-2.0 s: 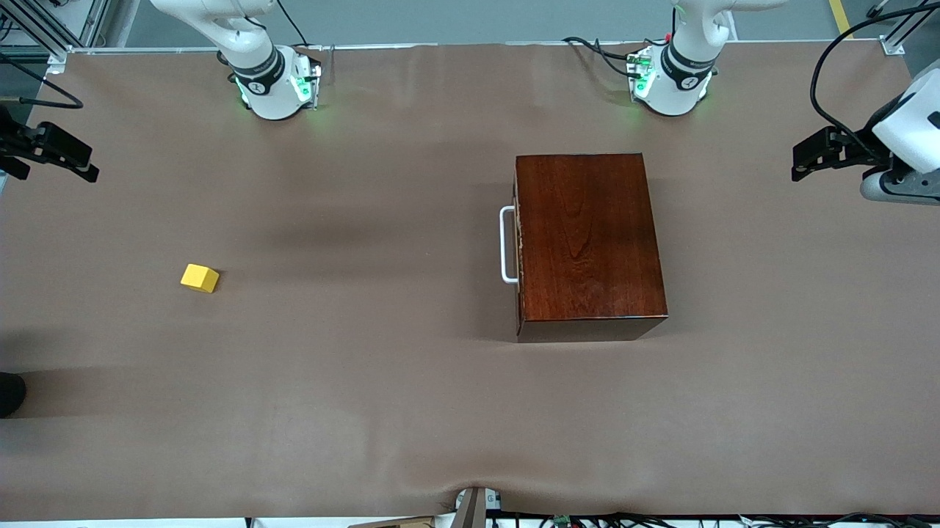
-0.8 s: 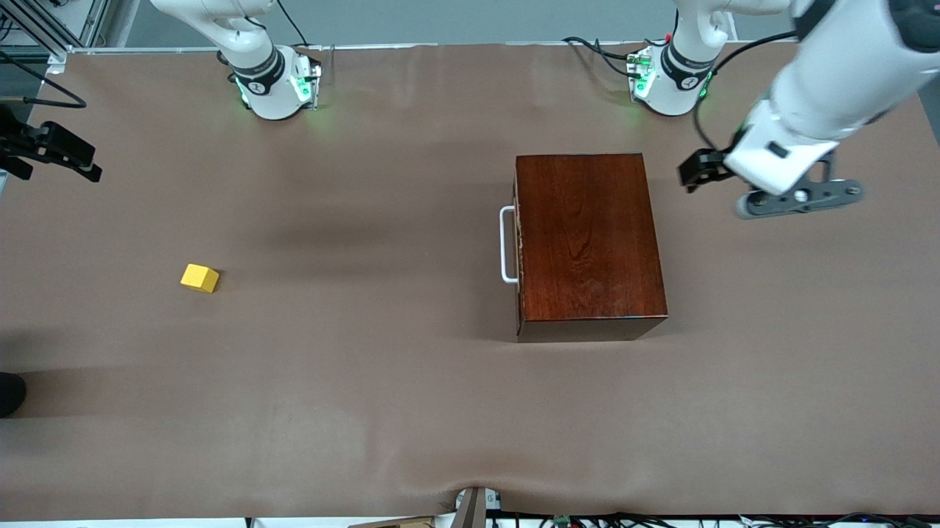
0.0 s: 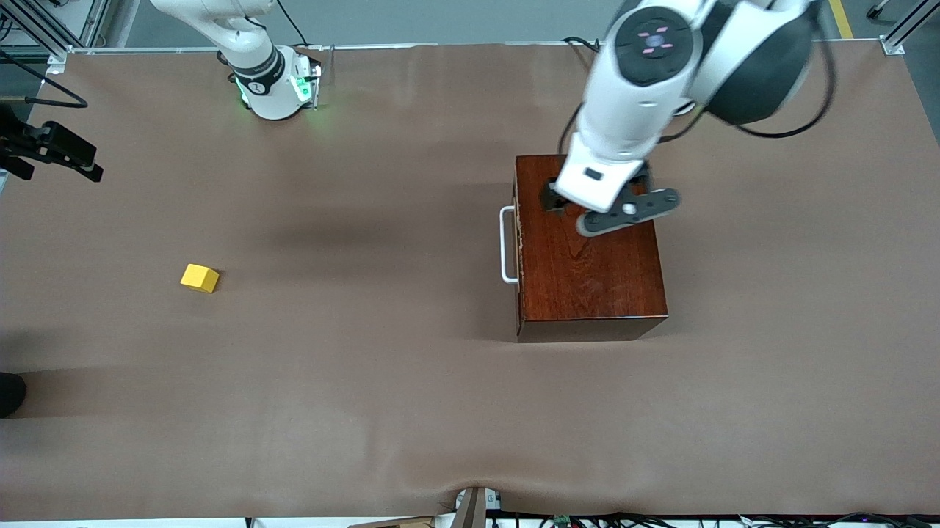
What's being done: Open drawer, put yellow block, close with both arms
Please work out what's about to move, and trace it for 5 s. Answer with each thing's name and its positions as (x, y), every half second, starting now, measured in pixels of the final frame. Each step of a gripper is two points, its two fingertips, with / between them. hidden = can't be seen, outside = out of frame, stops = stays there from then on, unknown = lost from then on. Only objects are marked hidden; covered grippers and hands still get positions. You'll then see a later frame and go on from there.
wooden drawer with white handle: (576, 246) (576, 246) (576, 246) (576, 246) (576, 246) (576, 246) (575, 246) (570, 246) (550, 246) (530, 246) (516, 246)
robot's left gripper: (561, 211)/(613, 195) (489, 223)/(537, 205) (443, 232)/(488, 218) (437, 236)/(479, 226) (459, 240)/(500, 231) (467, 247)/(506, 237) (465, 251)/(505, 242) (460, 257)/(499, 247) (439, 257)/(479, 247) (417, 256)/(458, 247) (398, 256)/(439, 248)
robot's right gripper: (34, 174)/(98, 176) (31, 174)/(95, 176) (29, 174)/(94, 176) (29, 174)/(93, 177) (28, 174)/(91, 177) (27, 174)/(91, 177) (26, 173)/(89, 177) (25, 173)/(89, 177) (26, 174)/(89, 177) (24, 176)/(88, 180) (27, 191)/(88, 196)

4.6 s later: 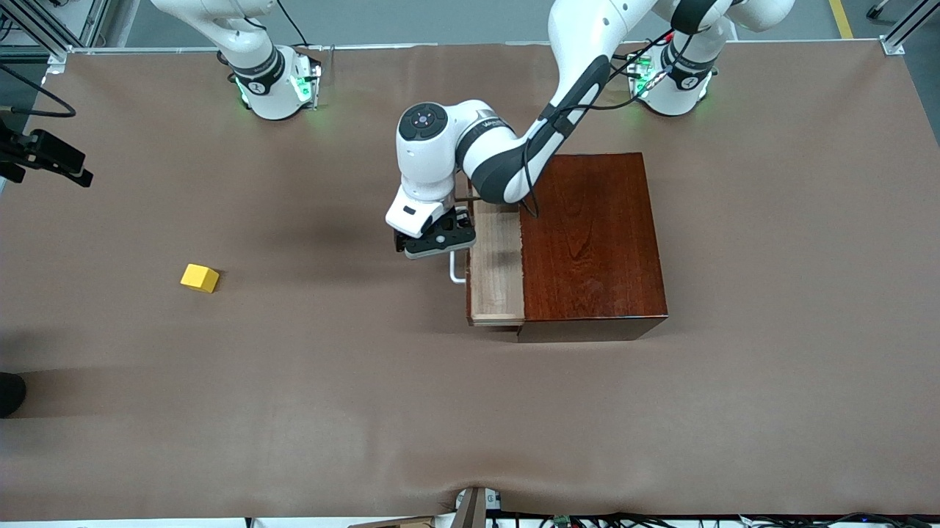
yellow block: (200, 279) (200, 279) (200, 279) (200, 279) (200, 279) (200, 279) (200, 279) (201, 279) (202, 276) (214, 267) (238, 256)
wooden drawer with white handle: (526, 246) (514, 246) (502, 246) stops
robot's left gripper: (413, 256)/(454, 247) (397, 256)/(438, 248) (390, 255)/(431, 248) (384, 256)/(426, 248) (386, 252)/(428, 244) (383, 248)/(426, 241) (422, 257)/(469, 242) (458, 250)/(507, 235) (564, 250)/(619, 239) (725, 243)/(785, 236) (783, 207)/(844, 202)
robot's right gripper: (24, 177)/(87, 181) (27, 194)/(86, 200) (39, 221)/(94, 229) (82, 245)/(131, 252) (113, 274)/(156, 281) (144, 278)/(183, 285) (163, 276)/(200, 282) (176, 274)/(210, 280) (186, 274)/(207, 277) (185, 268)/(207, 271) (217, 251)/(240, 258)

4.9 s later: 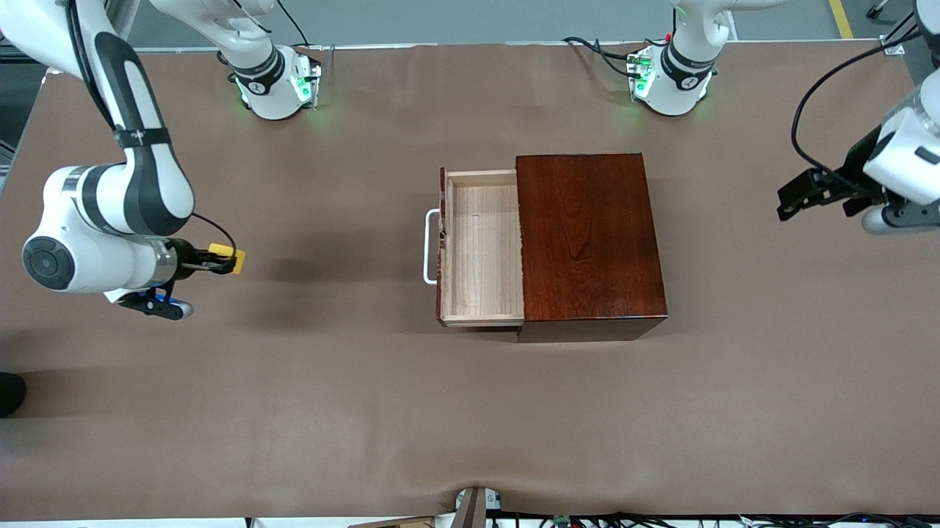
yellow block: (226, 260) (273, 244) (321, 227) (366, 214) (406, 214) (442, 216) (464, 221) (477, 227) (478, 232) stops
robot's left gripper: (782, 217)/(843, 213) (786, 181)/(849, 177) (813, 167)/(878, 165) (806, 180)/(870, 178) (789, 193)/(851, 192) (798, 195)/(861, 193) (796, 195)/(858, 194) (783, 197)/(845, 196) (784, 197)/(846, 197) (774, 200)/(834, 199) (708, 222)/(764, 211)
robot's right gripper: (208, 255)/(231, 260) (253, 240)/(276, 251) (305, 223)/(327, 238) (351, 206)/(371, 225) (393, 205)/(409, 227) (430, 206)/(442, 229) (456, 208)/(464, 232) (469, 219)/(477, 242) (469, 222)/(477, 244) (466, 216)/(478, 252) (440, 207)/(453, 251)

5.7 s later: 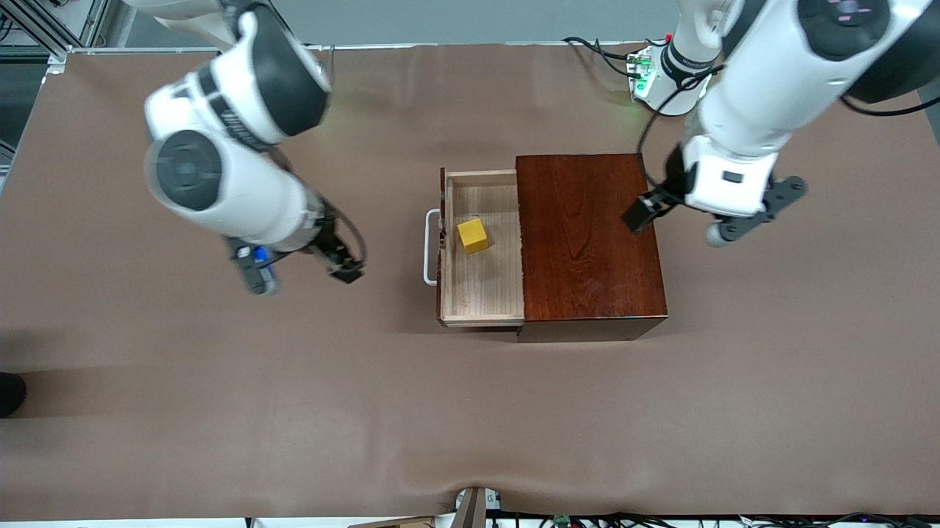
yellow block: (473, 236) (473, 236) (473, 236) (473, 236) (473, 236) (483, 235) (505, 236) (521, 238) hidden hidden hidden
wooden drawer with white handle: (498, 246) (498, 246) (498, 246) (498, 246) (498, 246) (508, 246) (531, 246) (559, 246) (576, 246) stops
robot's left gripper: (630, 229)/(675, 201) (491, 239)/(521, 203) (431, 231)/(447, 193) (423, 256)/(426, 217) (429, 259)/(430, 221) (443, 253)/(444, 214) (462, 251)/(461, 211) (498, 253)/(494, 212) (516, 254)/(510, 213) (493, 243)/(491, 201) (523, 253)/(529, 206)
robot's right gripper: (330, 222)/(355, 266) (242, 230)/(273, 272) (174, 214)/(214, 246) (90, 188)/(147, 202) (61, 182)/(119, 187) (41, 175)/(106, 177) (32, 168)/(100, 170) (30, 168)/(98, 166) (23, 168)/(91, 166) stops

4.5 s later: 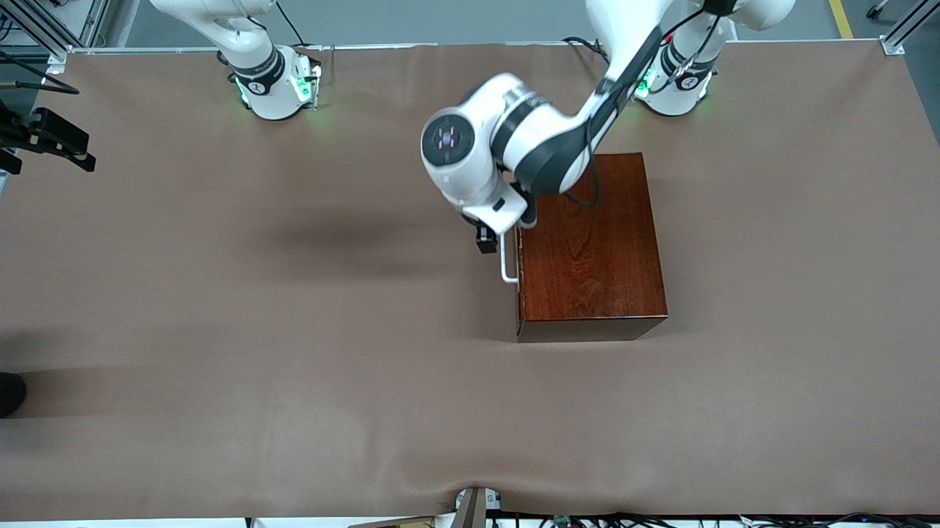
robot's left gripper: (492, 242)/(490, 200) (528, 255)/(534, 208) (641, 273)/(652, 222) (755, 246)/(768, 195) (810, 214)/(837, 170) (825, 198)/(876, 174) (815, 183)/(879, 177) (804, 170)/(870, 171) (807, 165)/(874, 167) (823, 163)/(890, 163) (815, 159)/(881, 159)

